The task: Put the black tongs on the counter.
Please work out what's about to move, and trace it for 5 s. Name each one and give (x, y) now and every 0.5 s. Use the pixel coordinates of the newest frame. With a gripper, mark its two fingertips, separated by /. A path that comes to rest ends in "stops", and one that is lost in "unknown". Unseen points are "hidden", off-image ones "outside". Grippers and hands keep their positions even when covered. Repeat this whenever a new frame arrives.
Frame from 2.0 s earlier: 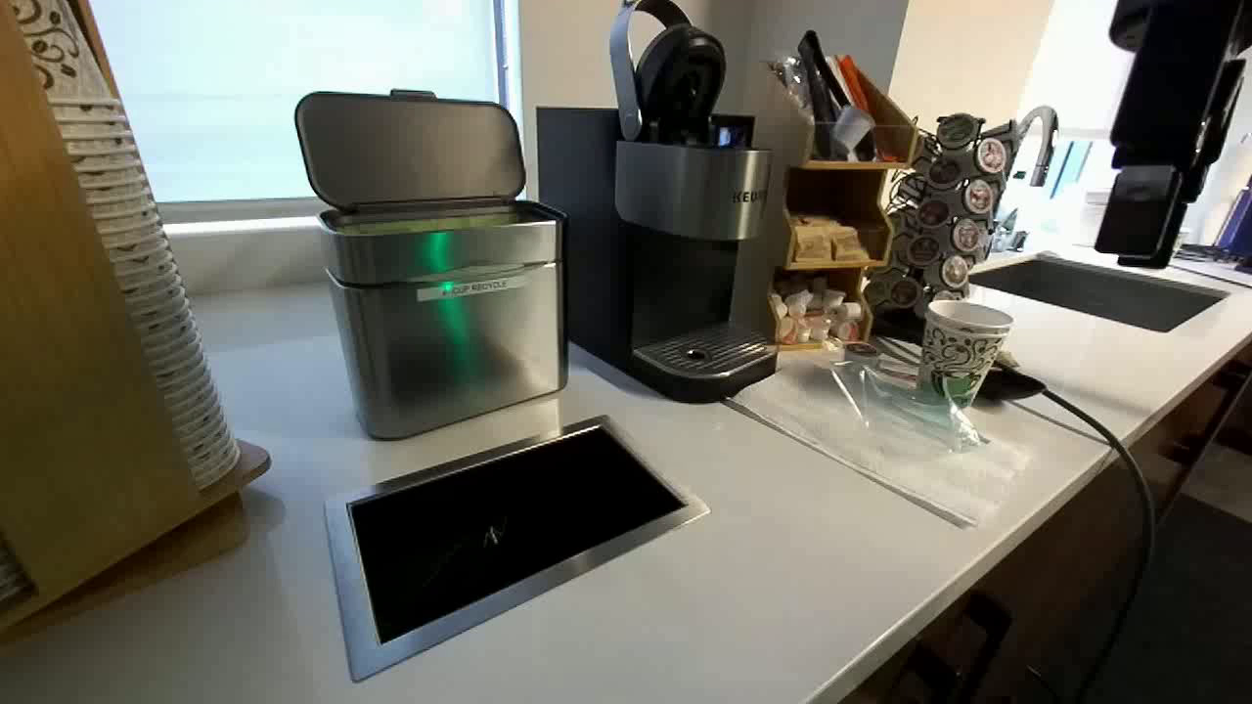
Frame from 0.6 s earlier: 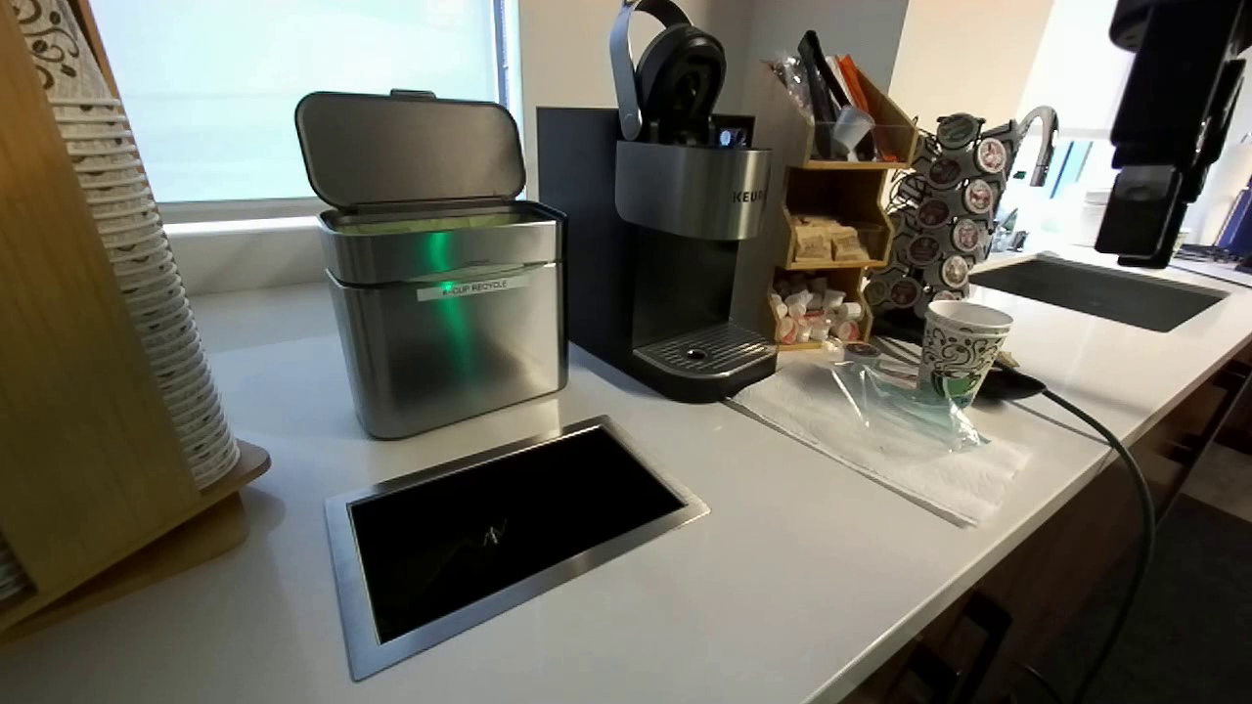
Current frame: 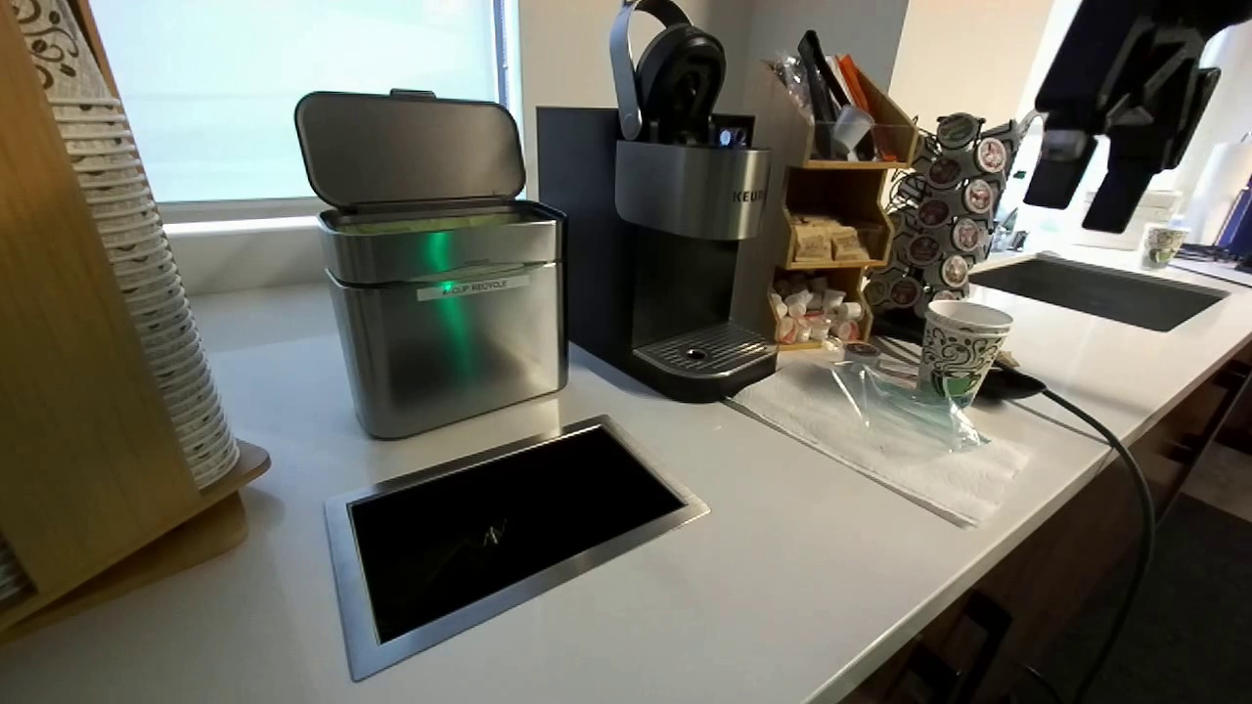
gripper: (1100, 232)/(1048, 212) (1110, 153)/(1035, 135) (1129, 131)/(1048, 119) (1097, 80)/(1015, 64) (1057, 49)/(981, 31) (1045, 24)/(972, 7) (981, 12)/outside (950, 26)/(887, 12) (928, 38)/(866, 28) (895, 52)/(835, 43) (856, 74)/(803, 58)

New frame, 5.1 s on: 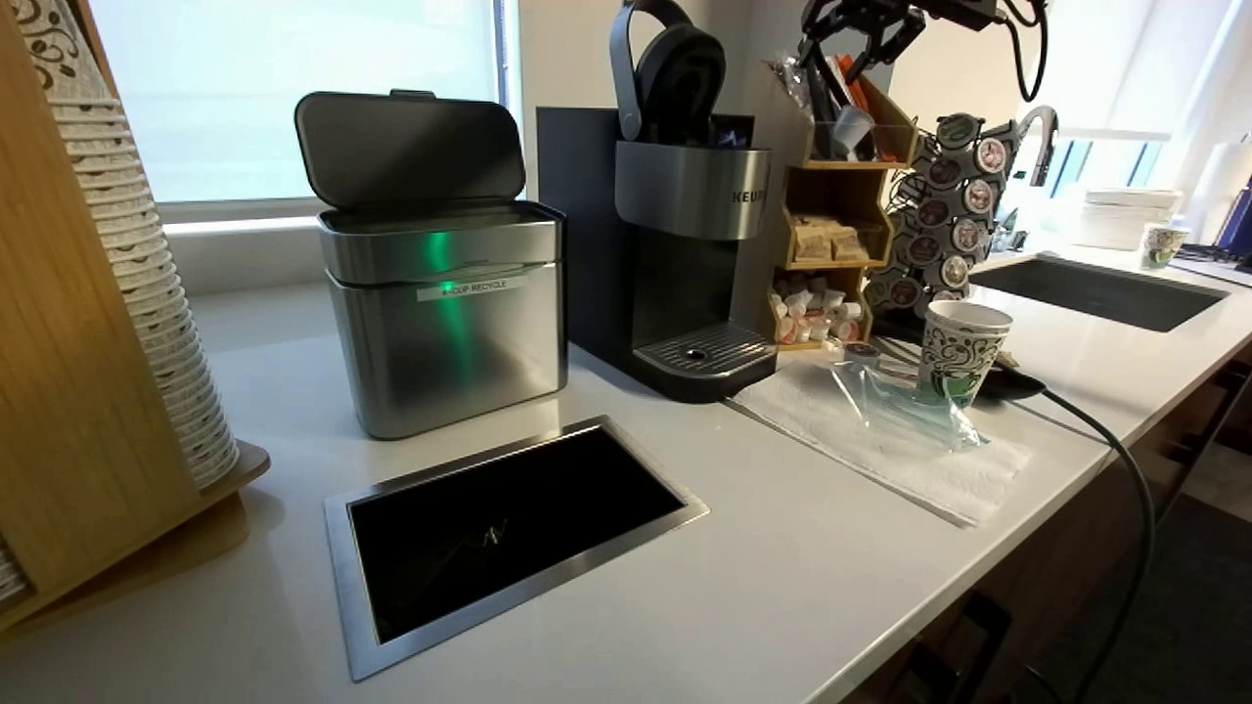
black tongs: (824, 96) (824, 96) (827, 96) (845, 70) (879, 8) (873, 6) (866, 4) (851, 12) (819, 56) (841, 112) (879, 279)
gripper: (847, 80)/(803, 65) (823, 91)/(799, 82) (814, 91)/(809, 89) (834, 52)/(831, 51) outside outside outside outside (783, 7)/(782, 2) (796, 78)/(795, 73) (828, 261)/(826, 259)

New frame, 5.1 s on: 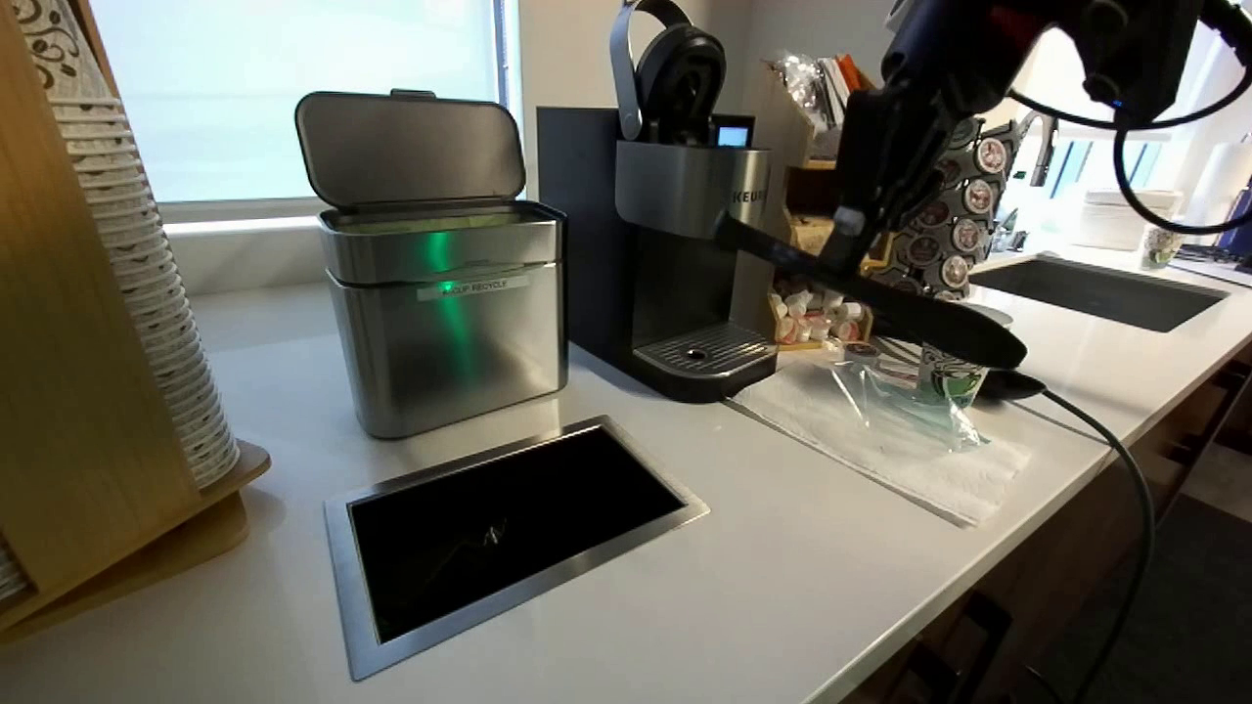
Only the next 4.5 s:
black tongs: (884, 301) (892, 352) (894, 401) (886, 442) (826, 420) (808, 429) (793, 437) (794, 447) (795, 472) (802, 479)
gripper: (834, 275)/(832, 273) (840, 291)/(837, 290) (841, 395)/(838, 395) (838, 428)/(834, 429) (785, 408)/(781, 408) (768, 417)/(764, 417) (751, 424)/(747, 424) (752, 436)/(748, 436) (759, 459)/(745, 461) (777, 431)/(721, 435)

